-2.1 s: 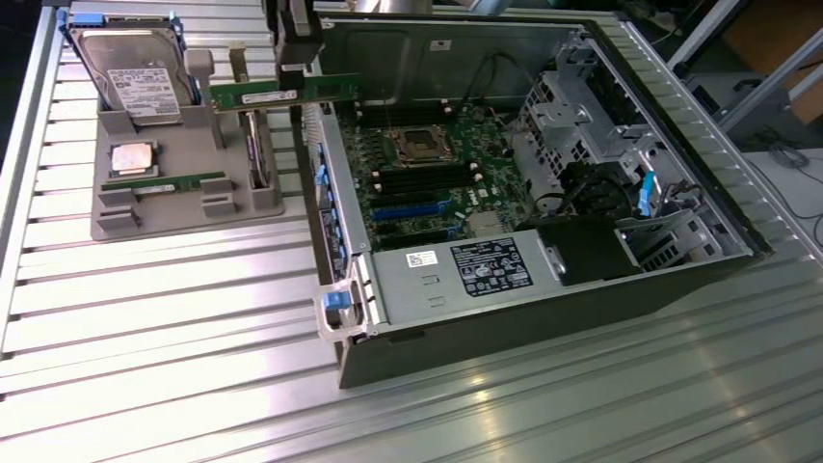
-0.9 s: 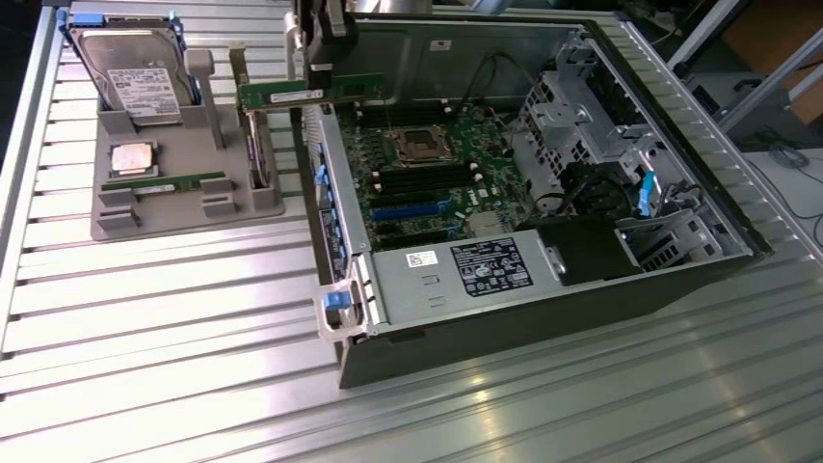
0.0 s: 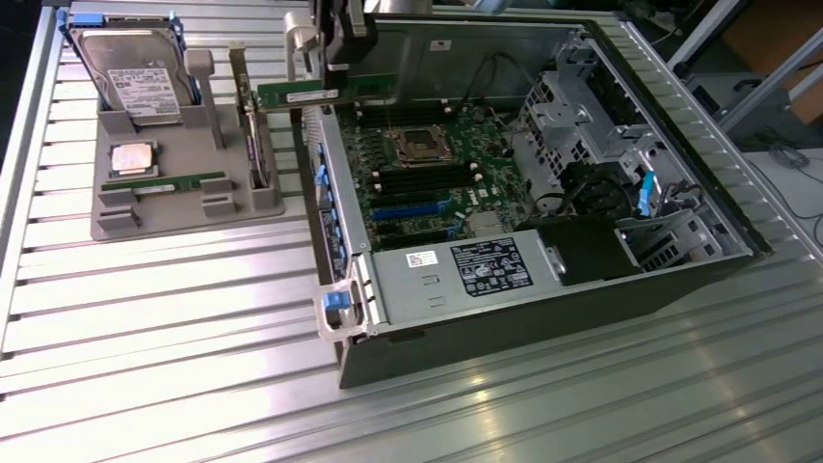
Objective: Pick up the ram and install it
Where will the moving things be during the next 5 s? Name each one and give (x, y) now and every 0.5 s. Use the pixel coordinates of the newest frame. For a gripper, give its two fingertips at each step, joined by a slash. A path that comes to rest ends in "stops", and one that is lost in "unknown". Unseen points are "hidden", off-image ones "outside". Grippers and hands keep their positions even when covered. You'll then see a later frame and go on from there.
green RAM stick: (328, 91) (338, 91) (349, 91) (360, 91) (371, 91) (382, 90) (393, 90) (405, 90) (415, 90) (424, 90) (436, 90)
black robot gripper: (336, 87)/(334, 80) (346, 87)/(345, 80) (357, 87)/(355, 80) (367, 87)/(366, 80) (378, 87)/(377, 80) (388, 87)/(387, 80) (400, 87)/(398, 80) (412, 87)/(411, 80) (423, 87)/(421, 80) (432, 87)/(430, 80) (443, 87)/(442, 80)

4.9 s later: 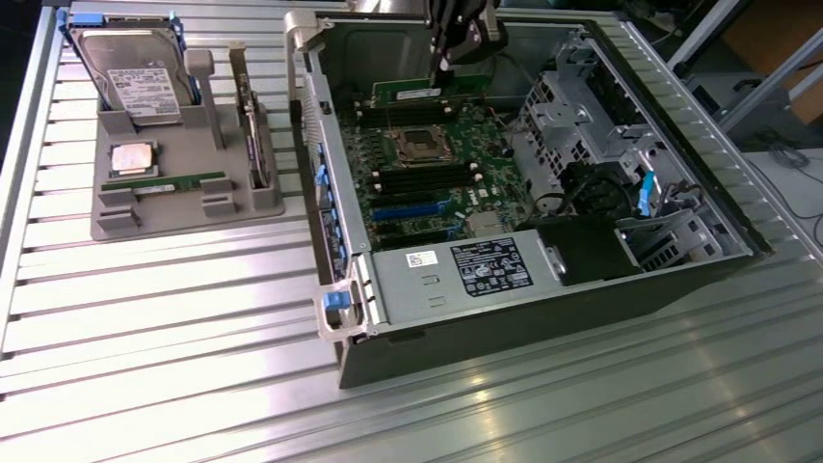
green RAM stick: (433, 90) (444, 90) (456, 90) (468, 90) (474, 90) (481, 90) (487, 90) stops
black robot gripper: (441, 87)/(440, 80) (452, 87)/(451, 80) (464, 87)/(462, 80) (476, 87)/(475, 80) (483, 87)/(482, 80) (490, 87)/(489, 80) (497, 87)/(496, 80) stops

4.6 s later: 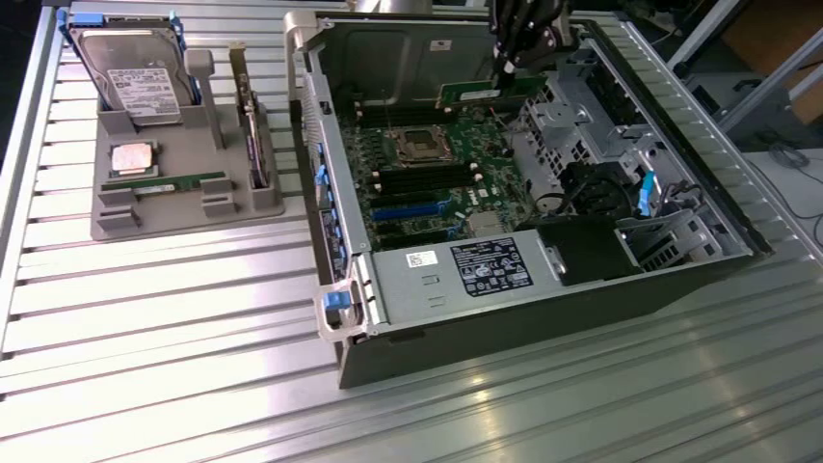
green RAM stick: (491, 91) (490, 95) (489, 99) (488, 103) (486, 107) (485, 111) (484, 117) (482, 123) (478, 130) (472, 130) (466, 132)
black robot gripper: (502, 89)/(500, 81) (500, 93)/(499, 85) (499, 96)/(498, 89) (498, 101)/(497, 93) (497, 105)/(495, 97) (496, 109)/(494, 101) (494, 115)/(493, 107) (491, 122)/(490, 114) (487, 127)/(486, 120) (480, 128)/(479, 120) (474, 131)/(473, 123)

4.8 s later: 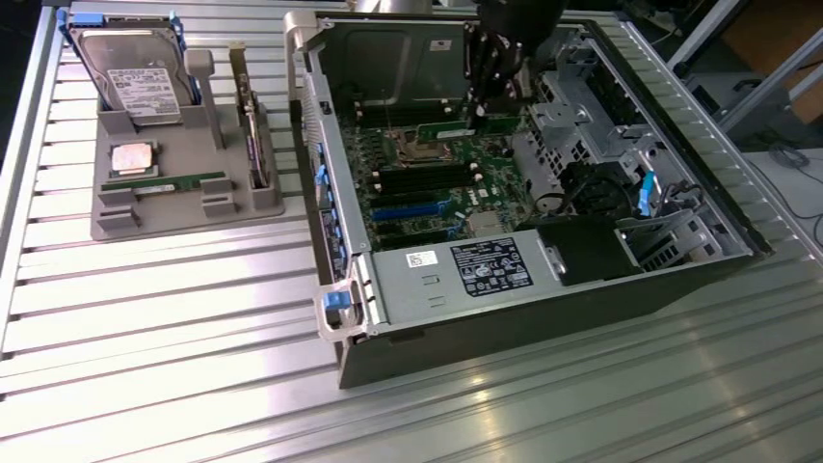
green RAM stick: (468, 130) (464, 135) (460, 140) (456, 146) (453, 150) (449, 155) (446, 160) (442, 165) (440, 168) stops
black robot gripper: (476, 129)/(475, 121) (472, 134)/(471, 126) (468, 139)/(466, 131) (464, 144)/(462, 137) (460, 149)/(459, 142) (456, 154)/(455, 147) (453, 159)/(451, 152) (449, 163)/(447, 157) (446, 168)/(444, 161) stops

